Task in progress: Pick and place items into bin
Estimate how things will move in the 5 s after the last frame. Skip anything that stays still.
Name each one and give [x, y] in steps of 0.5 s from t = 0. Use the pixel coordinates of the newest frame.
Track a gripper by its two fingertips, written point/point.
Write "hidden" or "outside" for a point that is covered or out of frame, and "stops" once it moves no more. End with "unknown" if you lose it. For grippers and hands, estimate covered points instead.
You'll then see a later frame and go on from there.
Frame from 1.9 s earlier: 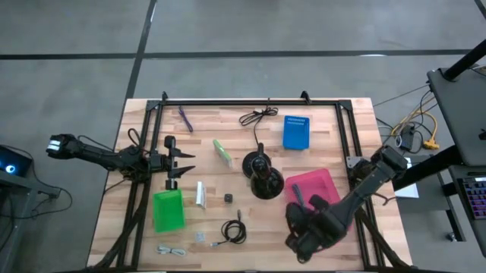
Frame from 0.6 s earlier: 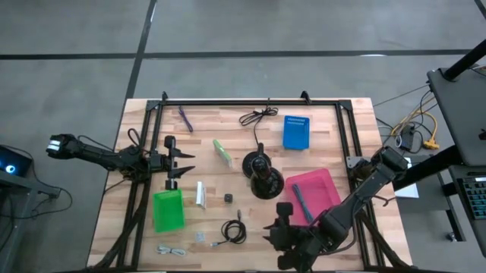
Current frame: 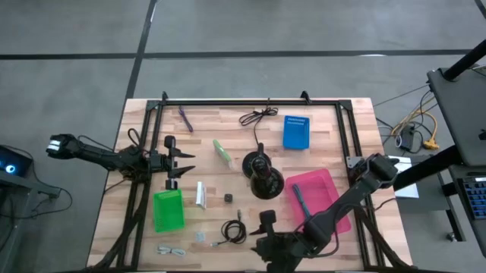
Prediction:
black coiled cable: [232, 231] [232, 231] [232, 231] [232, 231] [232, 231] [232, 231] [234, 231] [237, 230] [238, 230] [238, 232] [246, 237]
robot's right gripper: [251, 247]/[249, 235] [243, 252]/[241, 239] [240, 250]/[238, 238] [239, 248]/[236, 236] [240, 242]/[237, 231] [239, 242]/[235, 232] [239, 242]/[236, 233] [239, 239]/[238, 236] [240, 239]/[239, 238] [239, 242]/[239, 241] [248, 248]/[248, 247]

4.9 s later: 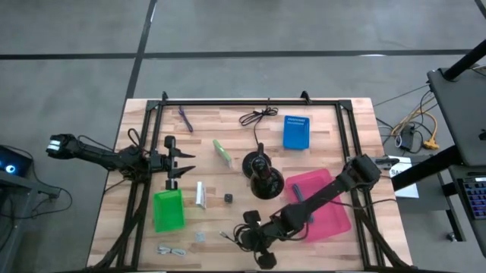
black coiled cable: [243, 237] [256, 239] [267, 240] [276, 233] [296, 214] [310, 197] [313, 194] [313, 196] stops
robot's right gripper: [246, 247]/[245, 247] [258, 251]/[258, 250] [270, 253]/[269, 252] [277, 244]/[277, 243] [292, 223]/[292, 222] [307, 203]/[308, 203] [311, 204]/[311, 203] [310, 200]/[310, 199] [310, 198]/[311, 197] [311, 197]/[311, 197] [308, 202]/[311, 199]

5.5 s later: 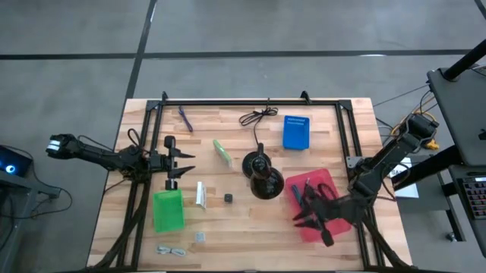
robot's left gripper: [197, 159]/[197, 167] [197, 159]/[197, 167] [197, 159]/[197, 167] [199, 160]/[199, 168] [202, 163]/[202, 170] [197, 142]/[200, 150] [193, 104]/[198, 110] [186, 90]/[192, 94] [180, 93]/[186, 95] [178, 102]/[184, 103] [178, 106]/[184, 107]
robot's right gripper: [293, 226]/[292, 222] [292, 216]/[291, 214] [308, 199]/[307, 197] [306, 182]/[306, 180] stops

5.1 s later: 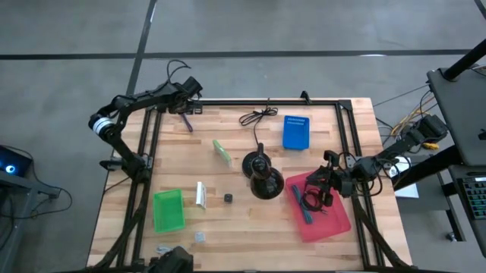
purple bundled cable: [185, 119] [185, 119] [185, 119] [185, 120] [185, 121] [185, 123] [177, 123] [173, 125] [179, 126] [192, 129] [200, 132]
robot's left gripper: [178, 108]/[184, 108] [178, 111]/[184, 111] [179, 110]/[185, 110] [178, 109]/[184, 109] [179, 109]/[185, 109] [184, 112]/[184, 112] [179, 113]/[179, 113] [177, 110]/[177, 110] [185, 114]/[185, 114] [197, 122]/[197, 122] [208, 127]/[208, 127]
robot's right gripper: [305, 182]/[305, 180] [305, 182]/[305, 180] [305, 182]/[305, 180] [305, 182]/[305, 180] [305, 182]/[305, 180] [305, 182]/[305, 180] [305, 182]/[305, 180] [305, 182]/[305, 180] [305, 182]/[305, 180] [313, 185]/[313, 183] [304, 176]/[305, 167]

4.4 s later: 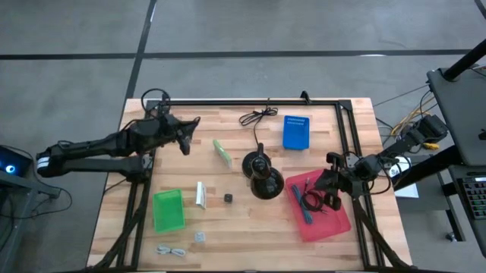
purple bundled cable: [191, 128] [199, 131] [206, 136] [215, 137] [231, 136] [236, 137] [238, 137] [238, 137] [240, 136] [242, 136] [249, 135]
robot's left gripper: [195, 121]/[195, 121] [207, 127]/[207, 128] [214, 132]/[214, 132] [221, 136]/[221, 136] [240, 134]/[240, 134] [243, 136]/[243, 136] [246, 135]/[245, 136] [245, 135]/[245, 136] stops
robot's right gripper: [313, 188]/[313, 186] [307, 174]/[308, 167] [294, 182]/[294, 170] [283, 170]/[284, 157] [267, 161]/[269, 148] [263, 150]/[264, 136] [247, 146]/[248, 133] [242, 140]/[243, 127] [242, 137]/[243, 128] [243, 134]/[243, 133] [247, 135]/[247, 134]

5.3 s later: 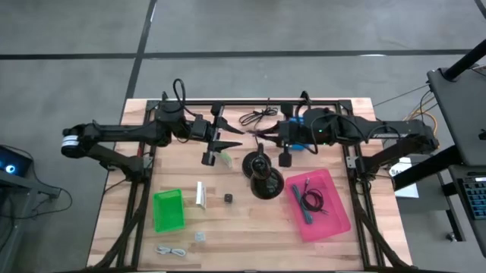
purple bundled cable: [259, 133] [275, 131] [289, 140] [301, 158] [306, 169] [311, 177] [309, 182] [308, 184] [308, 186] [307, 187] [305, 190]
robot's left gripper: [242, 133]/[241, 142] [231, 132]/[229, 141] [228, 132]/[226, 140] [228, 132]/[227, 140] [228, 132]/[227, 141] [228, 132]/[227, 140] [228, 132]/[227, 140] [230, 132]/[229, 140] stops
robot's right gripper: [258, 135]/[258, 135] [278, 136]/[279, 135] [296, 146]/[296, 146] [309, 162]/[310, 162] [317, 177]/[317, 177] [322, 185]/[322, 184] [320, 190]/[320, 190] [318, 191]/[318, 191] [318, 193]/[318, 193] stops

